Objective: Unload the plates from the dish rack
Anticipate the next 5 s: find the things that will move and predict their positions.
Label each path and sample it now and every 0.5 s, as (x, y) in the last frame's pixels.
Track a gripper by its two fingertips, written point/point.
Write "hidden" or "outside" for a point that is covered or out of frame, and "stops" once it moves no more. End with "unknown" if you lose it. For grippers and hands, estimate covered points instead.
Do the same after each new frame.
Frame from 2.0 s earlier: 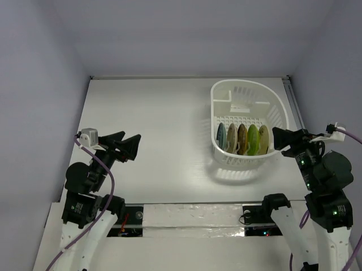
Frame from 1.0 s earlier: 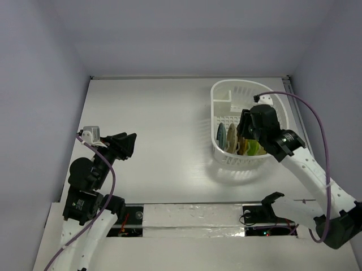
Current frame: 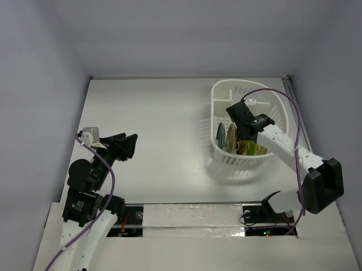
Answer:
yellow patterned plate with brown rim: (242, 139) (244, 134) (229, 119) (167, 125) (155, 139) (157, 143) stops
blue patterned plate: (221, 137) (221, 136) (221, 136) (221, 136) (221, 136) (221, 136) (221, 136) (221, 136) (221, 135) (220, 132) (224, 120)
right gripper: (238, 137)/(244, 138) (241, 130)/(245, 131) (230, 117)/(233, 119) (174, 123)/(177, 126) (163, 136)/(165, 139) (165, 141)/(168, 145) (206, 120)/(214, 123) (215, 136)/(222, 139) (217, 135)/(223, 137) (217, 132)/(221, 133) (222, 122)/(226, 124)

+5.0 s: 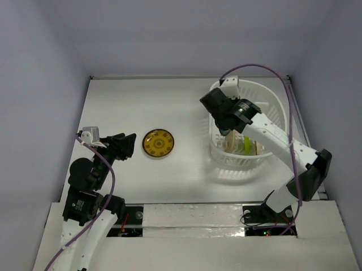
blue patterned plate: (225, 120) (201, 106) (168, 126) (157, 139) (157, 144) stops
cream plate with black patch: (257, 141) (257, 141) (257, 141) (257, 141) (257, 141) (257, 141) (257, 141) (258, 139) (258, 135) (250, 122) (188, 103)
lime green plate: (247, 140) (247, 140) (247, 140) (247, 140) (247, 140) (247, 140) (247, 140) (244, 139) (238, 137) stops
beige plate with small floral marks: (230, 139) (230, 139) (230, 139) (230, 139) (230, 139) (230, 139) (230, 139) (227, 137) (223, 134) stops
right gripper: (222, 123)/(226, 124) (216, 107)/(218, 112) (181, 122)/(183, 126) (165, 135)/(170, 138) (177, 134)/(184, 137) (230, 128)/(237, 132) (249, 133)/(263, 136) (253, 134)/(266, 135) (257, 128)/(262, 128) (250, 116)/(255, 117) (199, 103)/(203, 108)

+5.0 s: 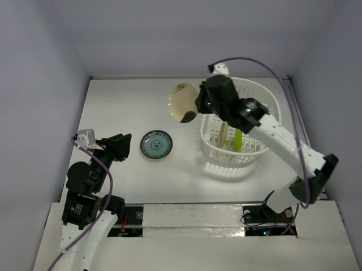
cream plate with black patch: (184, 102) (152, 133) (154, 144) stops
lime green plate: (238, 137) (238, 137) (238, 137) (238, 137) (238, 137) (240, 138) (243, 139) (244, 128) (244, 111) (174, 123) (153, 140)
right gripper: (196, 102)/(200, 107) (162, 129)/(166, 133) (163, 144)/(170, 145) (180, 141)/(187, 142) (221, 129)/(230, 132) (234, 137)/(243, 138) (241, 136)/(246, 136) (245, 126)/(249, 128) (251, 112)/(254, 116) (186, 121)/(188, 124) (164, 134)/(167, 137)

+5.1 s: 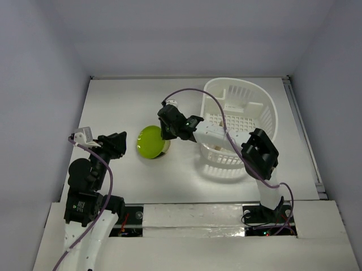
beige plate with small floral marks: (221, 135) (221, 135) (222, 137) (223, 138) (223, 137) (226, 126) (205, 115) (171, 128) (152, 141) stops
right gripper: (162, 136)/(165, 139) (170, 131)/(174, 134) (196, 133)/(201, 135) (220, 137)/(226, 138) (220, 135)/(224, 135) (223, 126)/(227, 127) (210, 118)/(214, 120) (181, 127)/(184, 129) (160, 138)/(166, 139) (168, 137)/(177, 140) (195, 119)/(203, 135)

